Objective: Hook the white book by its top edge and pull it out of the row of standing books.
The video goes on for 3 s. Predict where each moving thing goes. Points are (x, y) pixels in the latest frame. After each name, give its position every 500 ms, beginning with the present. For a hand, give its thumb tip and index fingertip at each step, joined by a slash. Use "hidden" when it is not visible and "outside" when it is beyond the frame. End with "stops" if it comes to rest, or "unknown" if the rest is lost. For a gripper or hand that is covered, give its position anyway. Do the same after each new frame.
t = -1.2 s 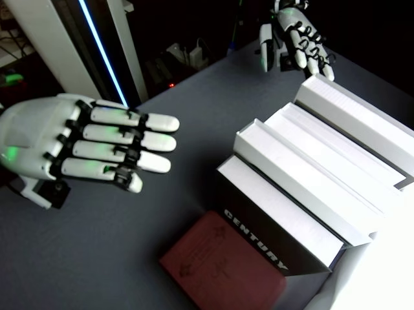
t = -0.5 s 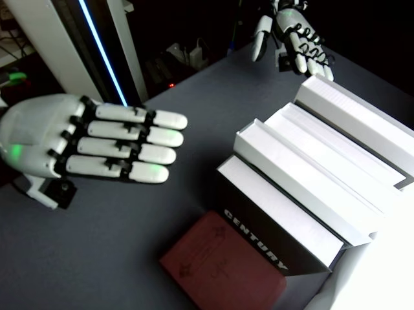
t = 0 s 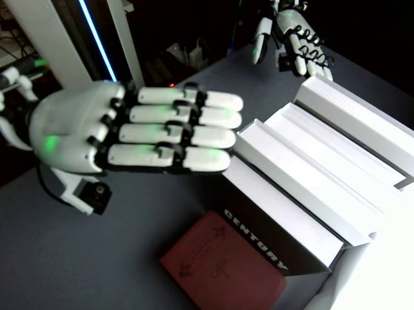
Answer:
white book: (300, 190) (300, 190) (285, 164) (254, 148) (229, 154) (221, 161) (221, 161)
left robot hand: (167, 105)/(241, 103) (186, 108)/(237, 119) (172, 89)/(213, 98) (150, 78)/(183, 92) (134, 82)/(166, 102) (126, 91)/(161, 114) (120, 98)/(159, 119)
right robot hand: (256, 62)/(302, 73) (256, 68)/(299, 80) (258, 68)/(304, 77) (260, 64)/(309, 72) (262, 61)/(313, 69) (263, 62)/(314, 66) (264, 64)/(314, 65)

